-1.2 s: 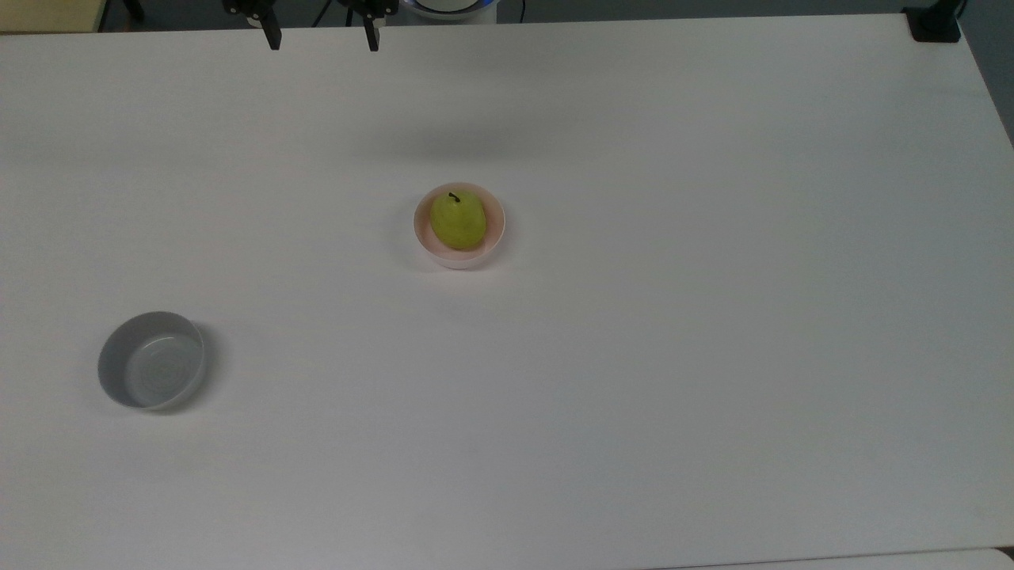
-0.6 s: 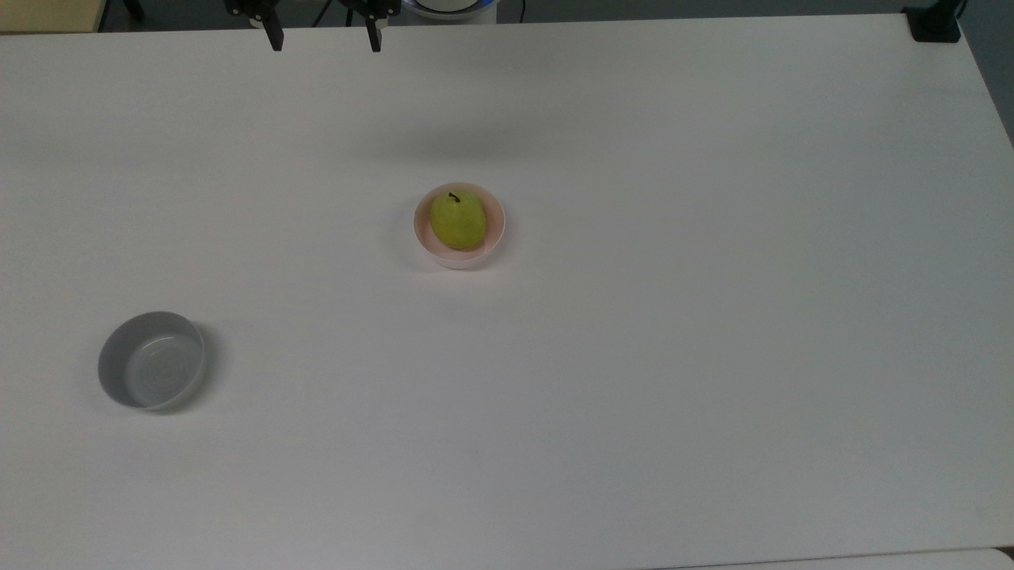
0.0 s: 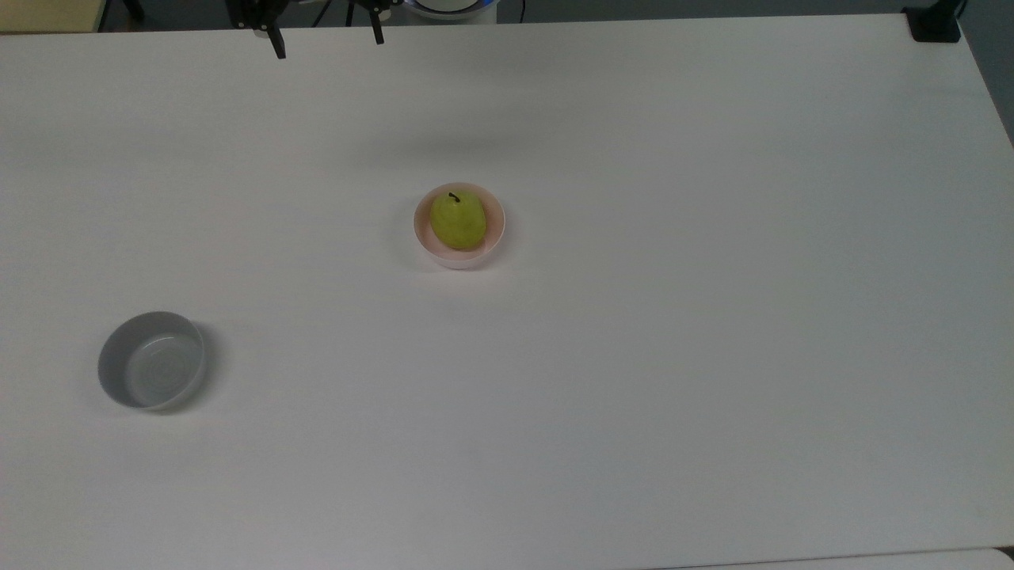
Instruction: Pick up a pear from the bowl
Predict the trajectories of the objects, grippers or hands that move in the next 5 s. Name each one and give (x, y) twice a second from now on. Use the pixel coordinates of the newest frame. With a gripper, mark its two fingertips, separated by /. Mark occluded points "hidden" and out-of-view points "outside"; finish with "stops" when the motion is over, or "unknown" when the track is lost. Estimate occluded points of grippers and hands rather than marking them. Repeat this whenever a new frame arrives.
green pear: (458, 220) (458, 220) (458, 220) (458, 220) (458, 220) (459, 220) (459, 219) (443, 183) (418, 146) (315, 124) (232, 150)
gripper: (287, 54)/(375, 41) (309, 76)/(393, 57) (375, 145)/(450, 128) (405, 191)/(474, 173) (424, 211)/(489, 192) (435, 220)/(481, 205) (439, 219)/(478, 208) (431, 202)/(473, 191) (394, 139)/(441, 129) (281, 119)/(333, 112) (185, 137)/(236, 132)

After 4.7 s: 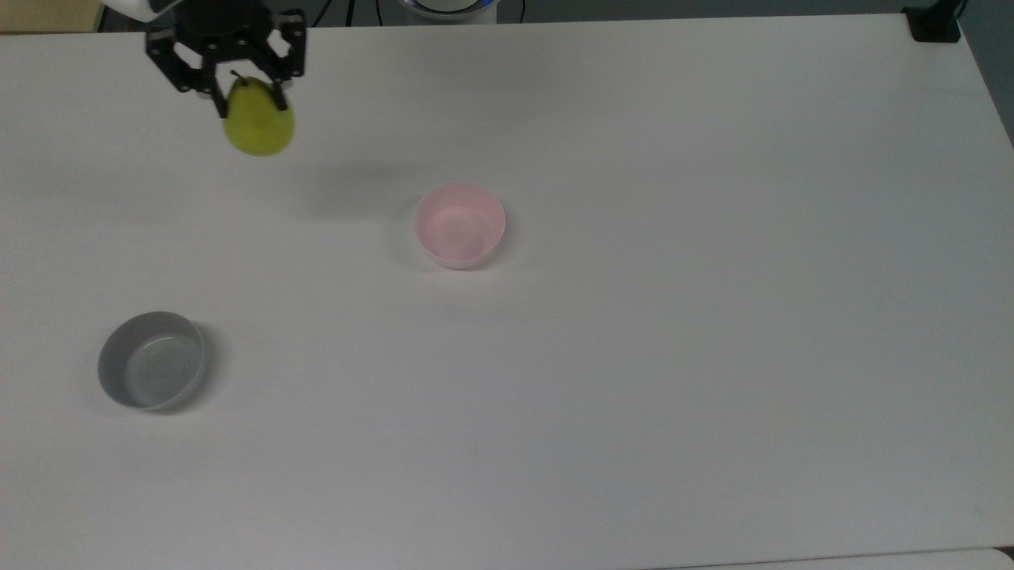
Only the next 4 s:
green pear: (258, 117) (211, 177) (228, 212) (240, 226) stops
gripper: (228, 114)/(280, 107) (182, 171)/(231, 167) (205, 210)/(249, 206) (215, 221)/(259, 217) (193, 213)/(265, 211) (182, 138)/(260, 136) (214, 56)/(294, 62) (255, 0)/(342, 4) (272, 42)/(362, 44)

